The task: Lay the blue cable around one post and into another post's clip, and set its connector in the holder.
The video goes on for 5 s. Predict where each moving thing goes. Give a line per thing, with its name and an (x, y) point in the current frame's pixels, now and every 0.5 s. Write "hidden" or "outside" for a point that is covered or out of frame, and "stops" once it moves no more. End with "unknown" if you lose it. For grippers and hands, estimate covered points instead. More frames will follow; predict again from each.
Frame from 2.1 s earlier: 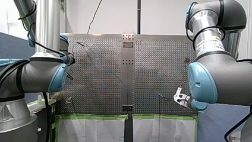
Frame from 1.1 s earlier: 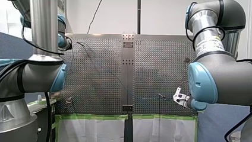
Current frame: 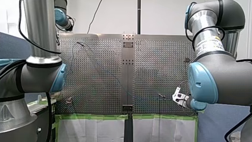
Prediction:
robot's left gripper: (69, 27) (75, 31) (78, 37) (75, 35) (77, 34) (76, 34) (74, 34) (72, 35) stops

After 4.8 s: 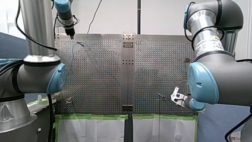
robot's left gripper: (71, 35) (74, 33) (79, 27) (85, 31) (94, 39) (100, 55) (105, 64) (110, 70) (117, 77) (126, 74) (126, 76)
robot's right gripper: (180, 102) (179, 102) (179, 102) (179, 102) (179, 102) (178, 102) (178, 102) (178, 101) (181, 103) (185, 104) (183, 101)

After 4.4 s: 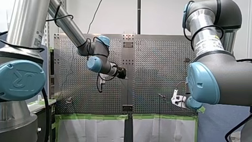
blue cable: (111, 72) (111, 72) (111, 72) (111, 72) (109, 73) (108, 74) (107, 74) stops
robot's left gripper: (126, 75) (126, 75) (127, 80) (131, 79) (136, 79) (134, 94) (134, 102) (134, 109) (135, 106) (138, 102) (138, 100)
robot's right gripper: (184, 104) (184, 101) (180, 101) stops

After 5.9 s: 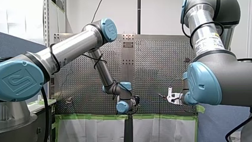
blue cable: (106, 75) (106, 75) (106, 75) (106, 75) (106, 75) (106, 75) (107, 74) (109, 73) (110, 73) stops
robot's left gripper: (138, 99) (140, 101) (141, 101) (141, 101) (140, 100) (140, 100) (143, 99) (149, 98) (153, 102) stops
robot's right gripper: (179, 101) (180, 100) (180, 100) (179, 100) (179, 100) (179, 100) (180, 100) (182, 95) (184, 95) (183, 94) (185, 99)

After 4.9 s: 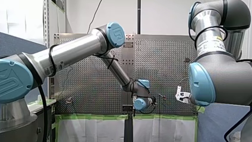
robot's right gripper: (184, 98) (190, 98) (191, 97) (192, 96) (196, 97) (196, 95) (197, 94) (197, 94) (195, 93) (191, 93) (188, 97)

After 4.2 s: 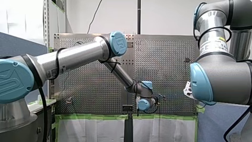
robot's left gripper: (157, 100) (156, 98) (153, 103) (152, 104) (152, 103) (150, 101) (151, 101) (152, 101) (155, 102) (157, 100) (158, 103)
robot's right gripper: (193, 93) (189, 95) (188, 97) (188, 97) (187, 97) (187, 97) (187, 97) (187, 97) (188, 97) (190, 96) (191, 95)

